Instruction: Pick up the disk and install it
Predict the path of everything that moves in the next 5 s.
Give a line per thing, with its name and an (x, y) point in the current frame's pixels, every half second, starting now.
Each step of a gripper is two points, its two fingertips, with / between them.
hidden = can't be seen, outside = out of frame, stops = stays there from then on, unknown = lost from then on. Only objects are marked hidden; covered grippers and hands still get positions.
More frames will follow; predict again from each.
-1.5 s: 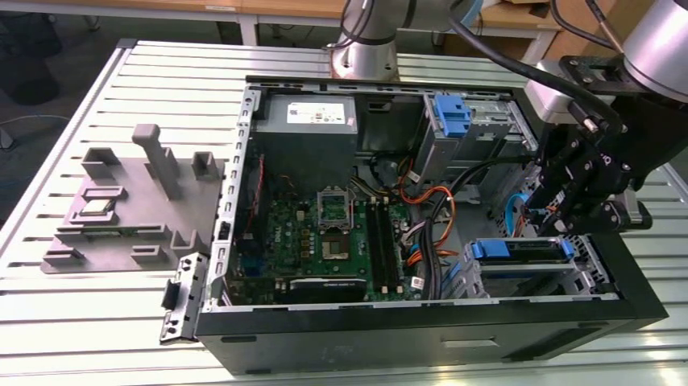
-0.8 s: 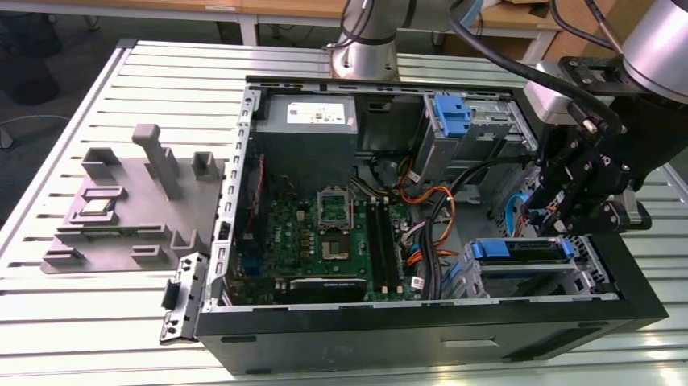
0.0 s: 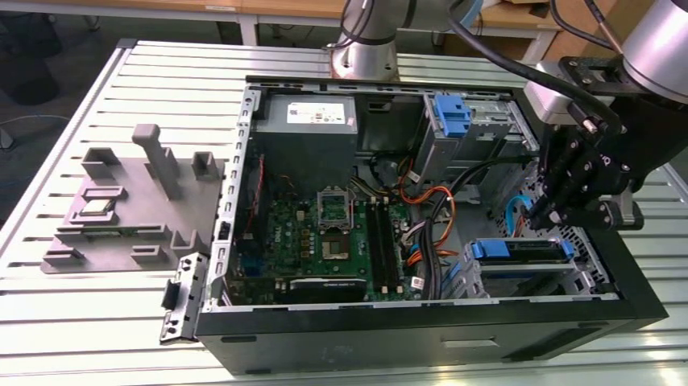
gripper: (536, 214)/(541, 226) (538, 217)/(540, 222) (537, 218)/(540, 222) (537, 218)/(539, 223) (538, 219)/(540, 224) (538, 221)/(540, 226) (539, 224)/(541, 229) (539, 228)/(542, 233) (536, 231)/(538, 236) stops

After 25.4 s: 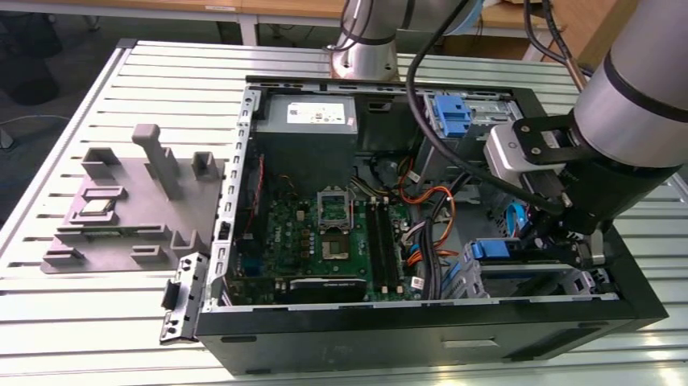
gripper: (528, 239)/(530, 244) (527, 237)/(530, 246) (528, 234)/(532, 246) (534, 228)/(539, 239) (539, 223)/(544, 234) (536, 223)/(540, 235) (528, 224)/(532, 236) (528, 224)/(532, 236) (527, 224)/(532, 236) (530, 224)/(534, 236) (535, 225)/(540, 236)

